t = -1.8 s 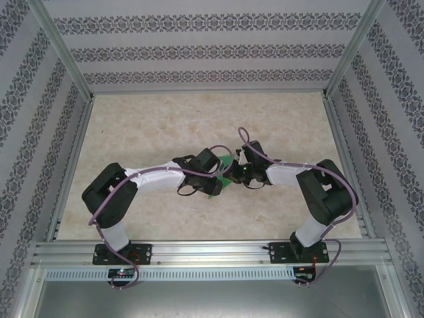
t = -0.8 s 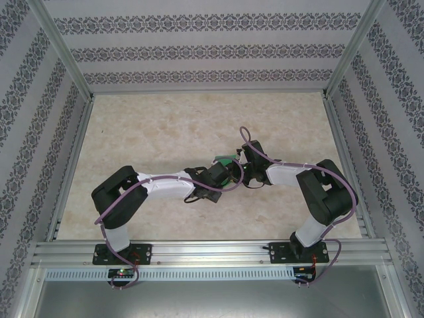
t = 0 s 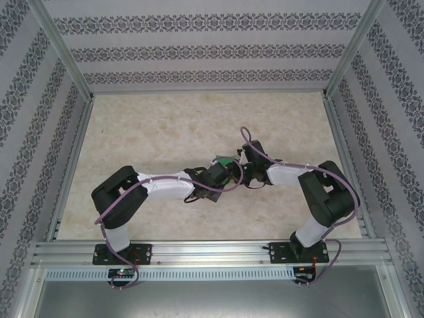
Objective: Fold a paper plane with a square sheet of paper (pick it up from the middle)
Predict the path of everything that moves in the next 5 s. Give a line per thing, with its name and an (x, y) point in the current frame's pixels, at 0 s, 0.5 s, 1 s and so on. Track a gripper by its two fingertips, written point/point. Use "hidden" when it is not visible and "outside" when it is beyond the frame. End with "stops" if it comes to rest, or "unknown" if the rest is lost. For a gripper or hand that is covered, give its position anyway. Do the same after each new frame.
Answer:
robot's right gripper: (221, 175)/(225, 177) (226, 166)/(231, 169) (219, 172)/(221, 173) (215, 170)/(217, 171) (214, 168)/(216, 169) (214, 169)/(216, 170) (213, 168)/(215, 169) (212, 166)/(214, 168) (214, 168)/(216, 169) (214, 163)/(218, 165) (211, 164)/(214, 166)

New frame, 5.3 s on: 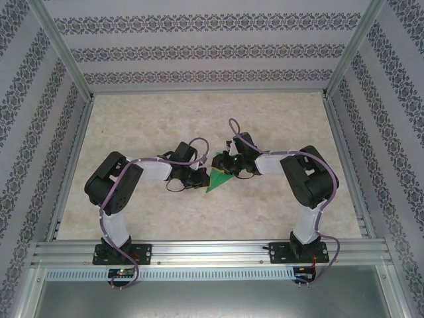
robot's left gripper: (209, 185)/(210, 185) (209, 185)/(210, 185) (209, 178)/(211, 178) (216, 183)/(217, 183) (214, 189)/(214, 189) (213, 189)/(214, 189) (216, 183)/(217, 183) (213, 188)/(214, 188) (211, 189)/(212, 189) (208, 192)/(209, 192) (201, 200)/(202, 200)

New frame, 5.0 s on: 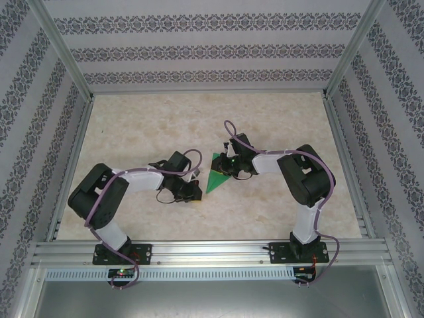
robot's left gripper: (201, 200)/(202, 200) (212, 181)/(214, 181) (212, 184)/(213, 184) stops
robot's right gripper: (211, 169)/(214, 170) (211, 169)/(214, 171) (211, 169)/(214, 170) (216, 164)/(216, 164) (212, 176)/(212, 176) (217, 169)/(217, 169) (220, 166)/(220, 166) (222, 161)/(222, 162) (226, 155)/(226, 156) (233, 146)/(234, 147) (216, 161)/(217, 161)

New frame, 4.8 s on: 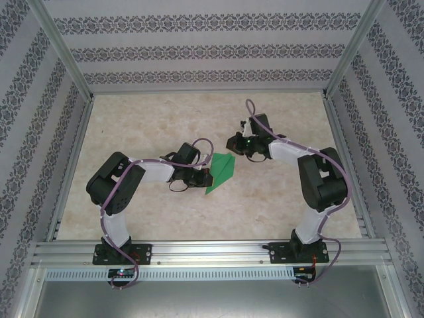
robot's left gripper: (211, 185)/(211, 185) (211, 185)/(212, 185) (211, 182)/(212, 182) (214, 185)/(215, 184) (209, 192)/(209, 192) (203, 195)/(204, 194) (201, 181)/(203, 180) (207, 176)/(208, 175) (215, 179)/(216, 178) stops
robot's right gripper: (225, 147)/(226, 147) (217, 168)/(217, 168) (217, 168)/(217, 168) (217, 168)/(217, 168) (217, 168)/(217, 169) (216, 168)/(217, 169) (215, 169)/(216, 169) (215, 169)/(216, 169) (216, 169)/(216, 169) (216, 168)/(217, 169) (220, 164)/(221, 165)

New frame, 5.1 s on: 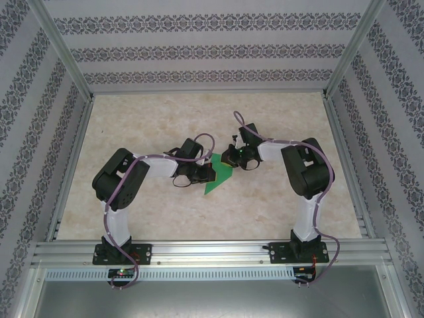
robot's left gripper: (214, 181)/(215, 180) (214, 180)/(215, 180) (214, 181)/(214, 181) (214, 181)/(214, 181) (209, 192)/(210, 191) (202, 195)/(204, 195) (209, 169)/(213, 169) (204, 171)/(210, 171) (205, 173)/(211, 173) stops
robot's right gripper: (222, 162)/(222, 162) (228, 152)/(229, 153) (226, 150)/(227, 151) (219, 165)/(220, 165) (219, 165)/(220, 165) (218, 164)/(220, 166) (229, 160)/(233, 162) (227, 169)/(232, 172) stops

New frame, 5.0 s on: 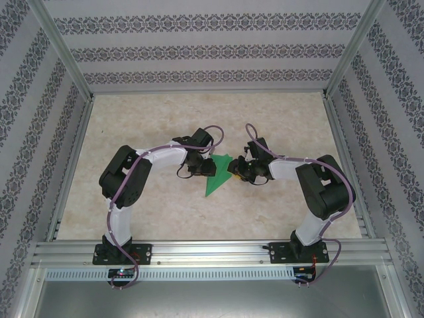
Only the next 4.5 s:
green folded paper: (219, 173) (219, 173) (219, 174) (219, 174) (219, 174) (218, 173) (218, 171) (223, 166) (243, 174) (221, 184)
robot's left gripper: (207, 175)/(212, 175) (207, 175)/(213, 175) (207, 175)/(213, 175) (208, 177)/(214, 177) (208, 178)/(213, 178) (208, 178)/(213, 178) (208, 179)/(213, 178) (202, 169)/(209, 168) (175, 160)/(184, 158) (160, 161)/(170, 157)
robot's right gripper: (227, 171)/(231, 174) (226, 172)/(230, 175) (224, 170)/(229, 174) (224, 166)/(229, 170) (220, 164)/(225, 168) (218, 164)/(221, 167) (217, 168)/(219, 169) (222, 163)/(222, 163) (240, 157)/(241, 157) (212, 172)/(215, 170)

